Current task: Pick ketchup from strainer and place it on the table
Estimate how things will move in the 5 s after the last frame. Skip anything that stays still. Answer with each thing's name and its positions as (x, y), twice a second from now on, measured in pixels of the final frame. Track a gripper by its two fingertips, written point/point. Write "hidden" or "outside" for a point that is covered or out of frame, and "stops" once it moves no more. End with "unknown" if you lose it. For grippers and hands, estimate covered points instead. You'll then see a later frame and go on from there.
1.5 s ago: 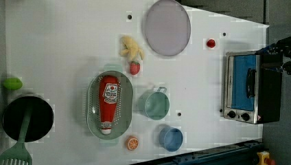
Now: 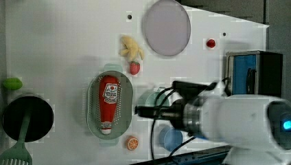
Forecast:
red ketchup bottle: (109, 102) (109, 102) (109, 102) (109, 102) (108, 101) (114, 97) (151, 82) (188, 70) (215, 69) (209, 79) (194, 84)
black robot gripper: (135, 109)/(136, 113) (109, 109)/(112, 114) (102, 110)/(113, 113) (95, 110)/(113, 111) (96, 108)/(111, 109) (103, 102)/(116, 105) (139, 86)/(153, 90) (176, 71)/(190, 78) (207, 67)/(218, 78) (205, 77)/(214, 89) (199, 79)/(209, 95)

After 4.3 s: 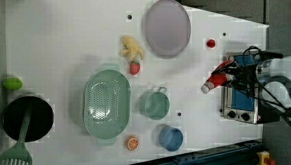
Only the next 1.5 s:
red ketchup bottle: (219, 76) (193, 84) (195, 85) (195, 85)
black robot gripper: (212, 73)/(221, 84) (194, 83)/(203, 97) (212, 72)/(222, 89) (258, 48)/(267, 70)

